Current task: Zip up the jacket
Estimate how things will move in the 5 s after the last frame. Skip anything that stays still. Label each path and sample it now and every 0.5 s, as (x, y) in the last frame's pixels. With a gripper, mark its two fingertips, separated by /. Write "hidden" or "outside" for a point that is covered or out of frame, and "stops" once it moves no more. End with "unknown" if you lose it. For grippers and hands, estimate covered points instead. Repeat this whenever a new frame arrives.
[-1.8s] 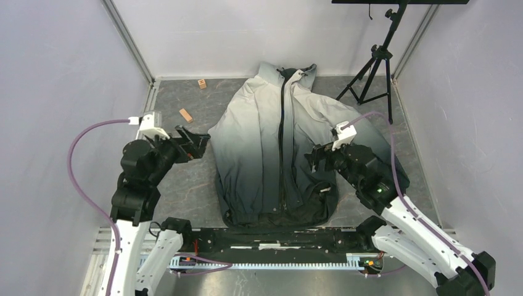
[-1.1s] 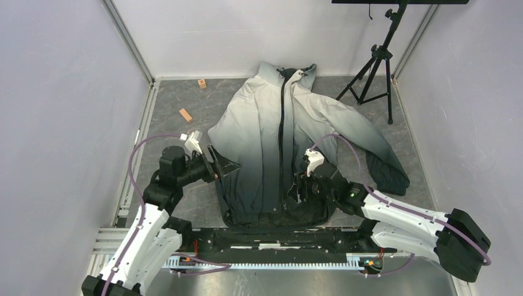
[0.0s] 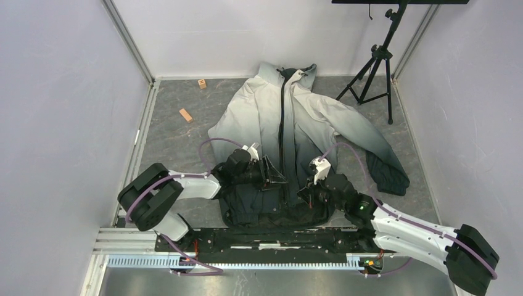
robot's left gripper: (281, 185)/(287, 181) (285, 189)/(292, 183) (291, 185)/(292, 184) (295, 182)/(295, 182) (296, 181)/(296, 181) (297, 182)/(297, 182) (298, 181)/(298, 181) (300, 180)/(300, 180) (300, 181)/(300, 181) (297, 183)/(299, 181) (272, 192)/(284, 189)
robot's right gripper: (298, 192)/(298, 192) (298, 191)/(298, 191) (299, 192)/(299, 192) (299, 195)/(306, 190) (294, 200)/(304, 193) (294, 196)/(305, 189) (294, 184)/(301, 179) (294, 187)/(300, 181) (296, 187)/(298, 185) stops

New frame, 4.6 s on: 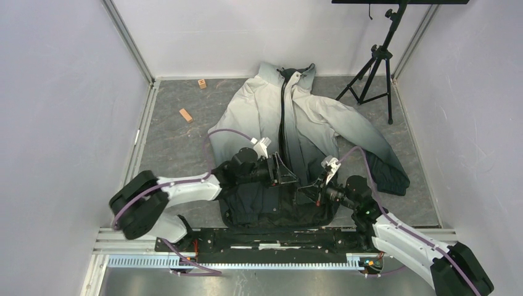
robot's left gripper: (289, 181)/(298, 179) (272, 198)/(284, 195) (276, 201)/(286, 199) (271, 204)/(278, 202) (269, 201)/(278, 200) (267, 200)/(279, 200) (267, 200)/(276, 200) (269, 199)/(271, 199) (265, 197)/(272, 197) (261, 198)/(278, 200) (260, 197)/(272, 198)
robot's right gripper: (298, 188)/(298, 188) (295, 183)/(295, 183) (294, 179)/(294, 179) (296, 177)/(296, 177) (301, 173)/(301, 173) stops

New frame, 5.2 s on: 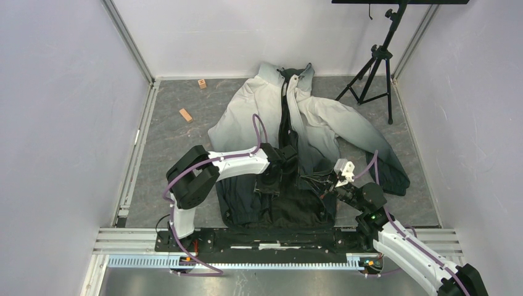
robot's left gripper: (261, 197)/(271, 198) (263, 195)/(267, 195) (262, 196)/(266, 197) (267, 196)/(267, 196) (274, 190)/(274, 190) (274, 182)/(274, 182) (280, 180)/(280, 180) (278, 178)/(278, 178) (277, 174)/(277, 174) (275, 170)/(275, 170) (273, 165)/(273, 165)
robot's right gripper: (301, 174)/(301, 174) (301, 174)/(301, 174) (301, 174)/(301, 174) (299, 178)/(299, 178) (292, 194)/(292, 194) (290, 193)/(290, 193) (289, 183)/(289, 183) (291, 177)/(291, 177) (289, 178)/(289, 178) (294, 173)/(294, 173) (294, 172)/(294, 172)

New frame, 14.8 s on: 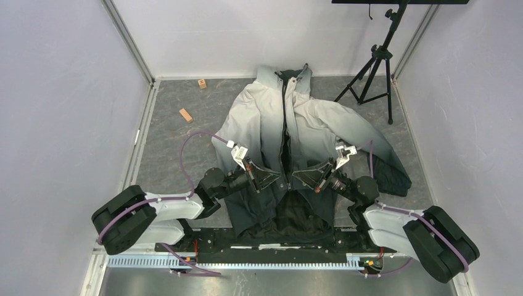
robot's left gripper: (282, 173)/(282, 173) (281, 176)/(281, 176) (283, 179)/(283, 179) (283, 179)/(283, 179) (278, 177)/(286, 181) (268, 187)/(278, 183) (278, 189)/(283, 186) (284, 189)/(284, 189) (284, 191)/(284, 191) (285, 191)/(285, 191) (278, 196)/(278, 196)

